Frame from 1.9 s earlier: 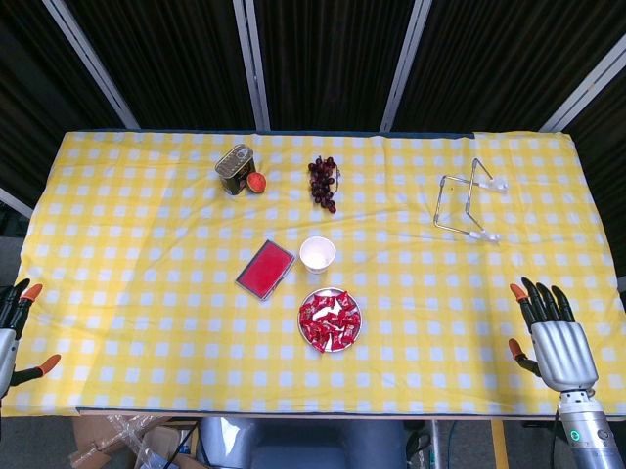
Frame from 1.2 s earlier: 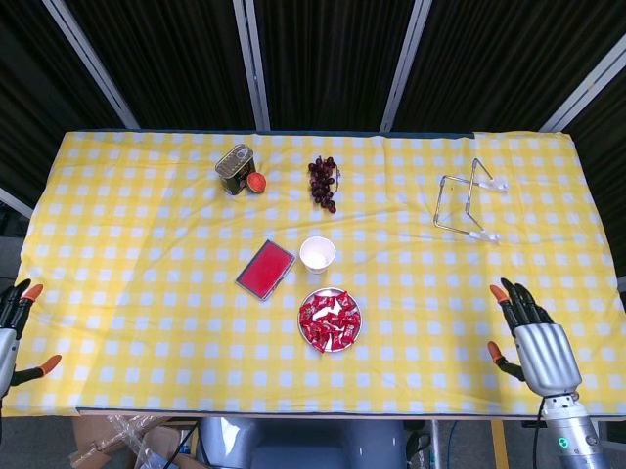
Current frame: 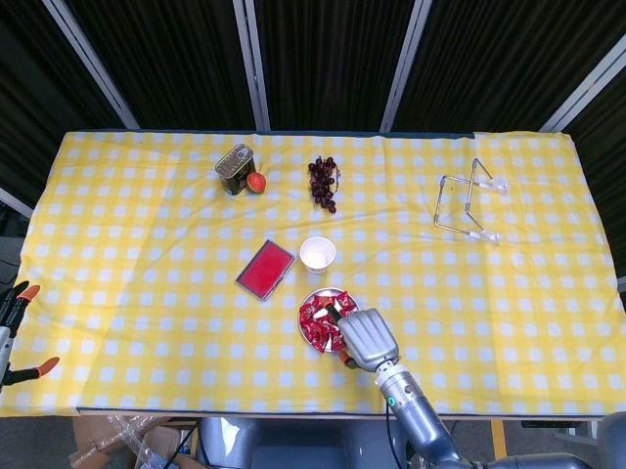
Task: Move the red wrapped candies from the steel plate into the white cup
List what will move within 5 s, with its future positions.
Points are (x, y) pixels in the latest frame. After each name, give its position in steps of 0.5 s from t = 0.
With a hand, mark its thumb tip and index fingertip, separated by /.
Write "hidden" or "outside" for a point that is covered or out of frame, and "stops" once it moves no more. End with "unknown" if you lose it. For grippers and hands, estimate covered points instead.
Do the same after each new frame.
red wrapped candy: (322, 302) (322, 302) (321, 303) (322, 303) (322, 309) (323, 315) (321, 313) (316, 293) (309, 264) (309, 245) (313, 244)
red wrapped candy: (333, 321) (333, 321) (330, 319) (328, 315) (328, 315) (328, 319) (328, 319) (323, 297) (317, 269) (316, 251) (320, 252)
red wrapped candy: (345, 302) (345, 302) (345, 301) (343, 298) (338, 296) (331, 299) hidden hidden (331, 299) stops
red wrapped candy: (307, 313) (307, 313) (307, 313) (306, 313) (301, 318) (291, 328) (288, 341) stops
red wrapped candy: (310, 328) (310, 328) (310, 328) (310, 327) (308, 328) (303, 332) (291, 370) stops
right robot hand: (340, 352)/(319, 298) (334, 350)/(316, 299) (335, 343)/(323, 299) (334, 338)/(327, 300) (330, 332)/(324, 303) (326, 329)/(320, 310) (326, 325)/(321, 305) (320, 304)/(316, 284) (314, 274)/(310, 255) (315, 255)/(311, 236) (320, 256)/(316, 238)

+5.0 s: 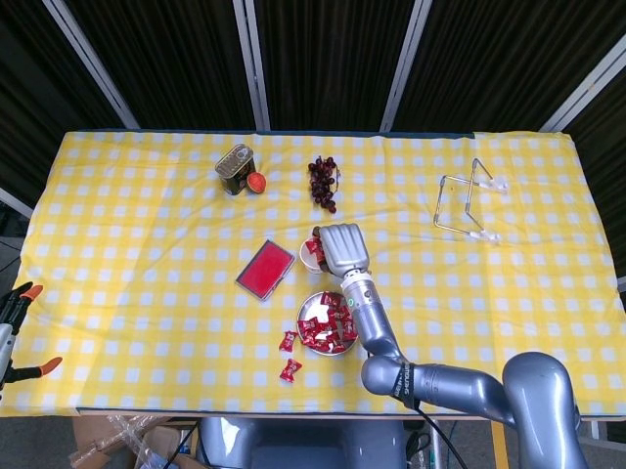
steel plate: (328, 323) (328, 323) (328, 323) (328, 323) (328, 323) (328, 323) (328, 323) (328, 324) (329, 327) (330, 339) (330, 342)
red wrapped candy: (313, 244) (316, 262) (314, 261) stops
red wrapped candy: (331, 299) (331, 299) (331, 299) (331, 299) (331, 299) (331, 299) (331, 299) (332, 303) (331, 314) (327, 318) (320, 301)
red wrapped candy: (336, 315) (336, 315) (336, 315) (336, 315) hidden (336, 315) (336, 315) (336, 317) (335, 321) (332, 325) (325, 307)
red wrapped candy: (323, 328) (323, 328) (323, 328) (323, 328) (323, 328) (323, 328) (323, 328) (323, 328) (323, 332) (320, 343) (319, 345)
red wrapped candy: (308, 326) (308, 326) (308, 326) (308, 326) (308, 326) (308, 326) (308, 326) (308, 326) (309, 327) (310, 337) (310, 339)
red wrapped candy: (312, 340) (312, 340) (312, 340) (312, 340) (312, 340) (312, 340) (312, 340) (312, 340) (314, 344) (315, 358) (315, 361)
red wrapped candy: (329, 344) (329, 344) (329, 344) (329, 344) (329, 344) (329, 344) (328, 344) (328, 344) (329, 346) (329, 361) (329, 364)
red wrapped candy: (347, 330) (347, 330) (347, 330) (347, 330) hidden hidden (347, 331) (346, 333) (345, 336) (345, 348) (345, 351)
right robot hand: (320, 256)/(316, 238) (323, 261)/(313, 232) (320, 266)/(307, 217) (316, 266)/(304, 214) (321, 301)/(306, 246) (335, 338)/(318, 285) (344, 348)/(331, 299) (347, 342)/(337, 305) (344, 337)/(336, 309) (336, 332)/(332, 310) (328, 312)/(324, 294)

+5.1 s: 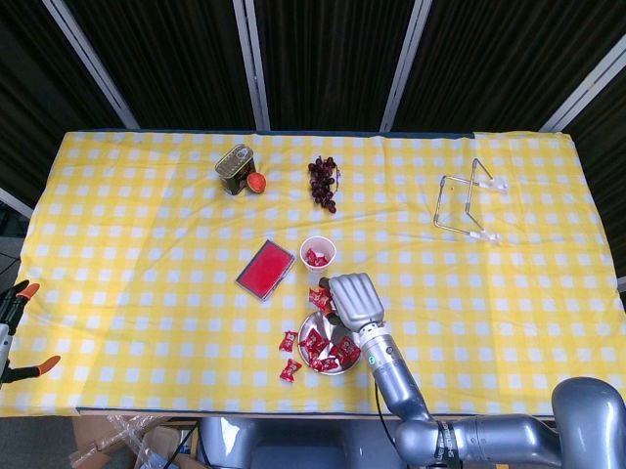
red wrapped candy: (318, 297) (312, 255) (316, 242) (313, 247) (315, 252) stops
red wrapped candy: (324, 303) (318, 261) (321, 249) stops
right robot hand: (327, 308)/(323, 289) (322, 271)/(318, 249) (324, 256)/(320, 235) (322, 261)/(317, 238) (324, 260)/(316, 231) (324, 265)/(313, 226) (318, 278)/(309, 243) (326, 324)/(311, 283) (341, 362)/(323, 319) (336, 375)/(320, 331) (335, 366)/(318, 328)

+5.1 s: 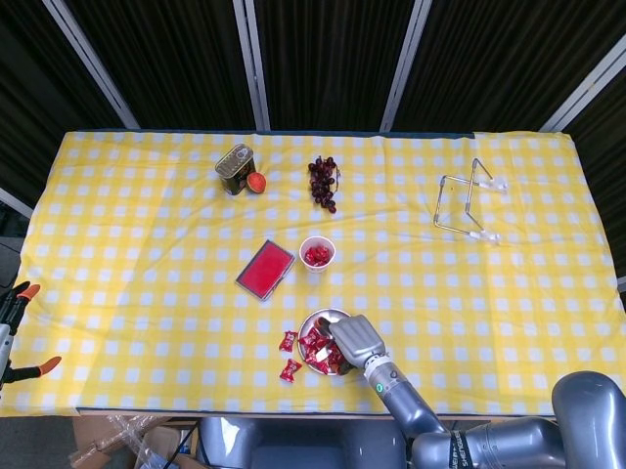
steel plate: (330, 342) (336, 355) stops
red wrapped candy: (320, 343) (324, 347) (320, 332) (315, 302) (308, 265) (311, 246) (315, 246) stops
red wrapped candy: (340, 352) hidden (354, 356) (354, 356) (354, 356) (354, 356) (354, 356) (354, 356) (354, 356) (354, 356) hidden
right robot hand: (335, 363)/(318, 326) (330, 353)/(324, 339) (326, 338)/(319, 324) (319, 308)/(314, 293) (312, 272)/(307, 257) (314, 252)/(310, 237) (319, 251)/(311, 231) (322, 252)/(313, 222) (327, 251)/(319, 216) (343, 292)/(324, 250) (317, 347)/(292, 315)

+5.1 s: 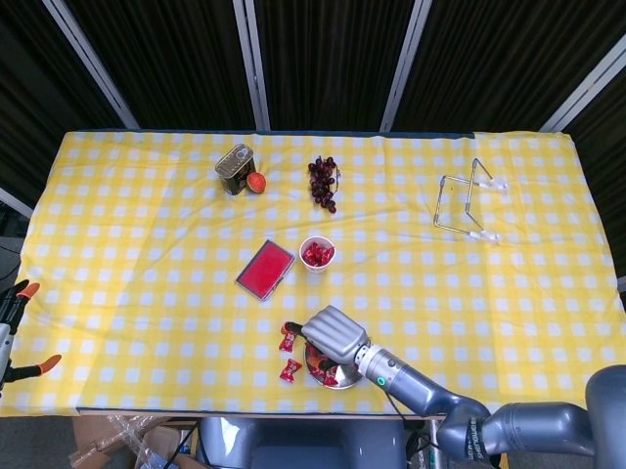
red wrapped candy: (291, 370) (291, 370) (291, 370) (291, 370) (291, 370) (291, 373) (292, 376) (290, 368) (289, 334) (297, 281) (304, 252)
right robot hand: (309, 359)/(284, 329) (298, 372)/(280, 353) (295, 377)/(277, 357) (294, 378)/(278, 360) (295, 379)/(279, 361) (296, 380)/(283, 363) (297, 381)/(286, 367) (293, 372)/(286, 360) (293, 339)/(287, 326) (300, 287)/(296, 273) (307, 257)/(303, 243)

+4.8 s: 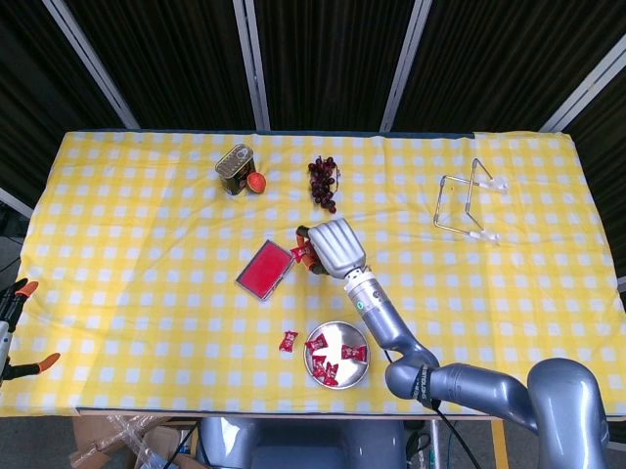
red wrapped candy: (301, 252) (307, 251) (316, 252) hidden (317, 255) stops
right robot hand: (304, 258)/(300, 243) (311, 256)/(307, 241) (312, 259)/(304, 238) (294, 286)/(283, 260) (285, 325)/(271, 306) (286, 340)/(273, 322) (287, 344)/(274, 327) (288, 346)/(275, 329) (294, 349)/(286, 334) stops

